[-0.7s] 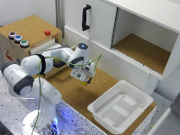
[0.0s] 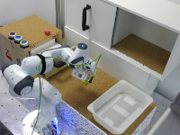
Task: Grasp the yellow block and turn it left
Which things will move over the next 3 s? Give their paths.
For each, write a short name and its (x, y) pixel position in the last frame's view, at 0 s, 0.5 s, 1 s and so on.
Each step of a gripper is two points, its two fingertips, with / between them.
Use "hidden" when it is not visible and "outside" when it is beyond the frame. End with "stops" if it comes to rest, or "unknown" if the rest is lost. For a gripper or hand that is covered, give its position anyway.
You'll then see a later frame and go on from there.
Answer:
yellow block: (84, 83) (84, 83) (84, 83) (84, 83) (84, 82) (85, 80) (85, 77)
gripper: (88, 75)/(79, 71) (91, 76)/(81, 73) (92, 79)/(82, 76) (91, 80)/(82, 77) (88, 79)/(83, 77) (89, 76)/(86, 75) (87, 73)/(84, 74)

